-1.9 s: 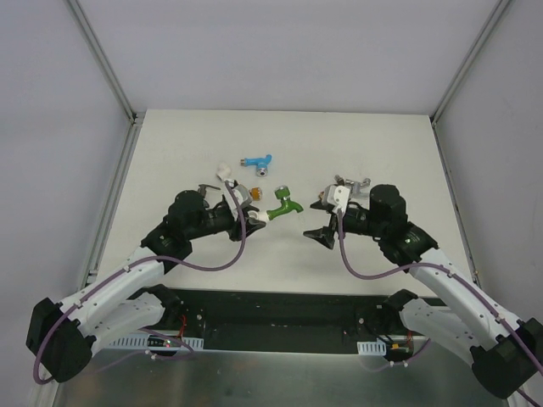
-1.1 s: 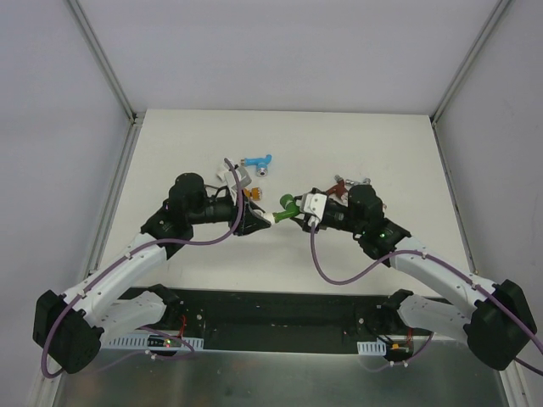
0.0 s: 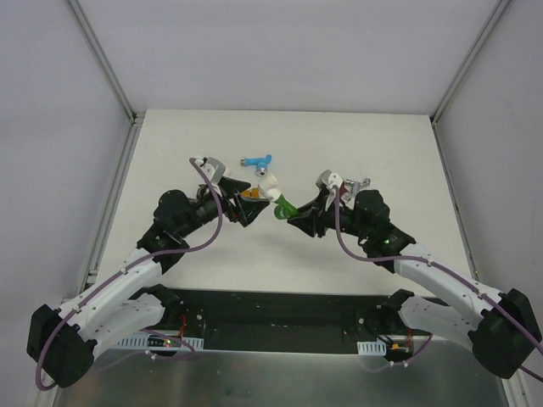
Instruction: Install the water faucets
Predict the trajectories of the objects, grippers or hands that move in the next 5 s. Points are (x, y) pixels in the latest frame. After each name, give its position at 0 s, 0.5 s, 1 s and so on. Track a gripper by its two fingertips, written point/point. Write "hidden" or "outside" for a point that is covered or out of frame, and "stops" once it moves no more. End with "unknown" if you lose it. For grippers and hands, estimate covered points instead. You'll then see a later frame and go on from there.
green faucet: (286, 209) (279, 210) (272, 211) (257, 202) (248, 208) (247, 211) (243, 210) (247, 201) (272, 178) (282, 184) (290, 191)
white elbow pipe fitting: (270, 187) (264, 183) (257, 181) (239, 171) (233, 177) (232, 179) (228, 179) (229, 179) (246, 180) (259, 192) (271, 203)
robot's left gripper: (250, 182)/(268, 198) (259, 176)/(273, 188) (263, 181)/(268, 188) (240, 174)/(249, 174) (230, 182)/(240, 179) (232, 186)/(242, 181) (227, 183)/(236, 179) (229, 180)/(235, 178) (238, 186)/(238, 186) (225, 180)/(233, 178) (235, 204)/(258, 203)
robot's right gripper: (288, 219)/(291, 213) (280, 220)/(283, 214) (276, 219)/(277, 216) (276, 214)/(285, 195) (262, 220)/(269, 198) (245, 216)/(250, 197) (243, 212)/(247, 204) (242, 213)/(245, 210) (275, 179)/(276, 183) (288, 185)/(289, 186) (289, 190)/(306, 195)

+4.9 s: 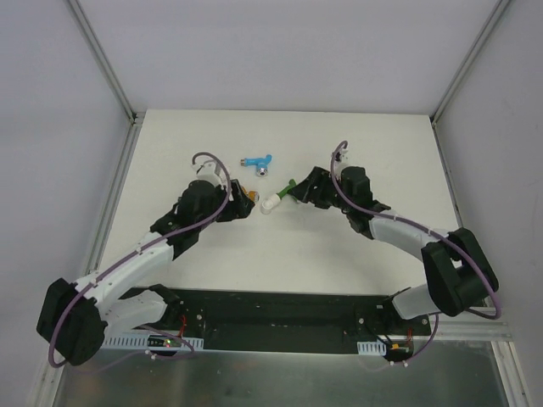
white elbow pipe fitting: (271, 203) hidden (267, 207) (269, 214) hidden hidden hidden (259, 208) (255, 205) (257, 212) (259, 214)
robot's left gripper: (231, 203)/(253, 201) (261, 193)/(282, 201) (267, 195)/(281, 203) (270, 208)/(277, 213) (266, 202)/(273, 210) (265, 203)/(272, 211) (263, 207)/(271, 214) (264, 212)/(271, 218) (262, 199)/(268, 202) (266, 206)/(270, 208) (268, 208)/(272, 211)
robot's right gripper: (289, 191)/(303, 195) (302, 195)/(316, 201) (312, 200)/(330, 207) (315, 201)/(334, 205) (307, 205)/(326, 199) (288, 213)/(298, 203) (284, 201)/(290, 196) (290, 183)/(302, 179) (302, 202)/(317, 185) (291, 208)/(301, 187) (290, 202)/(293, 191)

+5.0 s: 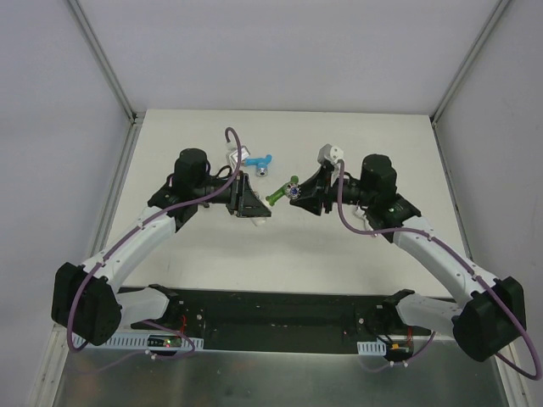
green faucet: (285, 191) (286, 203) (281, 203) (286, 207) (290, 211) (293, 210) (292, 211) (286, 208) (272, 203) (272, 208) (274, 218)
robot's left gripper: (268, 208)/(272, 211) (266, 220)/(271, 226) (261, 216)/(267, 224) (265, 217)/(269, 228) (270, 216)/(274, 227) (271, 206)/(276, 216) (266, 198)/(271, 209) (268, 199)/(272, 208) (257, 199)/(265, 209) (261, 214)/(268, 226) (268, 225)/(272, 237)
robot's right gripper: (290, 200)/(293, 191) (286, 181)/(290, 176) (289, 183)/(300, 182) (292, 215)/(297, 196) (285, 221)/(287, 201) (284, 215)/(285, 210) (277, 207)/(281, 213) (274, 198)/(281, 212) (288, 175)/(303, 192) (290, 216)/(301, 195) (282, 232)/(287, 206)

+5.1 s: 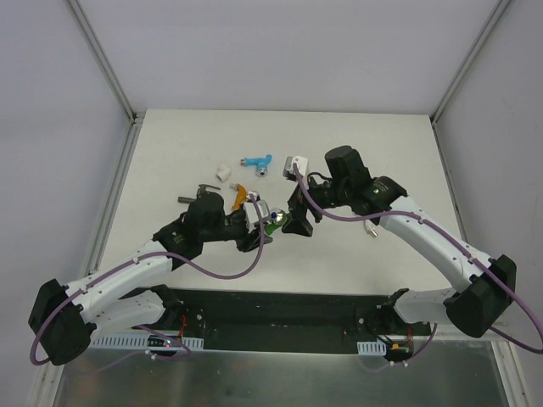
green faucet: (274, 221) (269, 218) (272, 201) (288, 189) (285, 175) (274, 175) (268, 174) (267, 174) (286, 170) (349, 151) (335, 151)
white elbow pipe fitting: hidden hidden (258, 226) (268, 207) (260, 185) hidden hidden (238, 177) (258, 174) (323, 151) (311, 152)
robot's left gripper: (269, 225)/(273, 237) (269, 225)/(273, 238) (259, 213)/(265, 224) (224, 191)/(252, 198) (237, 199)/(251, 187) (247, 189)/(251, 175) (244, 176)/(243, 173) (235, 184)/(237, 183) (213, 184)/(225, 183) (175, 201)/(209, 198) (148, 206)/(184, 201)
robot's right gripper: (283, 230)/(288, 204) (276, 227)/(279, 215) (271, 206)/(276, 207) (290, 196)/(295, 196) (285, 180)/(289, 178) (273, 179)/(277, 176) (270, 179)/(273, 177) (266, 177)/(268, 179) (283, 173)/(285, 176) (354, 150)/(356, 155) (322, 151)/(324, 156)

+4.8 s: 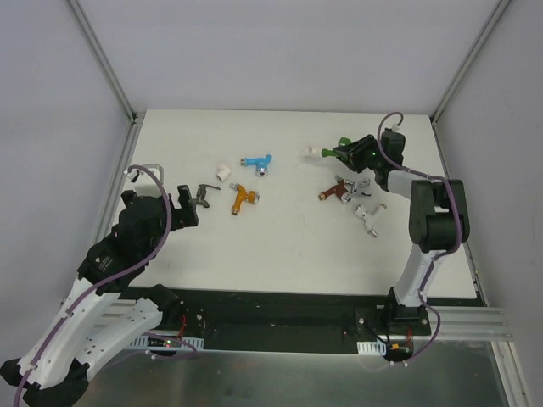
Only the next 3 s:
robot's left gripper: (157, 203)/(193, 201) (139, 212)/(173, 202) (138, 212)/(173, 202) (140, 213)/(174, 205) (140, 214)/(175, 206) (137, 214)/(171, 205) (136, 215)/(169, 204)
robot's right gripper: (336, 149)/(338, 154) (323, 144)/(327, 154) (348, 147)/(362, 167) (380, 141)/(398, 163) (406, 164)/(427, 183) (420, 196)/(444, 217) (428, 216)/(455, 236)

